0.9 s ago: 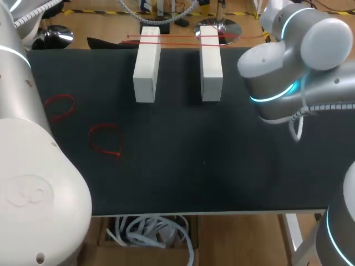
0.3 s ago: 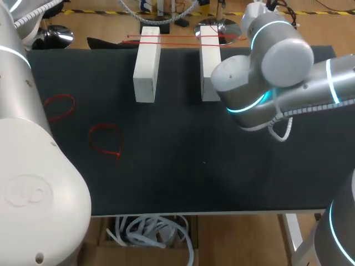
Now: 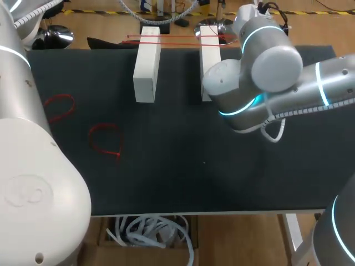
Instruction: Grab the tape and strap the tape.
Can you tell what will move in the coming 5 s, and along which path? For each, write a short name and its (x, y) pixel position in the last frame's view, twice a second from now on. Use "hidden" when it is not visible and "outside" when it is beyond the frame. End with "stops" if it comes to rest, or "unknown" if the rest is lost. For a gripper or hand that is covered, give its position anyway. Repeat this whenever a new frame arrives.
robot's right gripper: (257, 12) (247, 12) (248, 12) (237, 14) (234, 15) (232, 14) (229, 15) (228, 17) (225, 18) (222, 17) (221, 16)

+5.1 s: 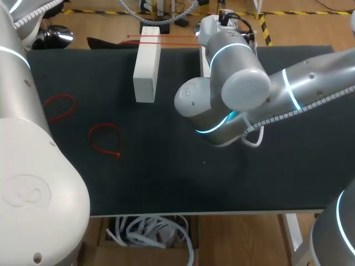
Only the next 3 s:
robot's left gripper: (205, 10) (205, 10) (205, 10) (205, 10) (205, 10) (205, 10) (186, 10)
robot's right gripper: (221, 15) (221, 15) (221, 16) (225, 23) (269, 26) (280, 15) (281, 15)

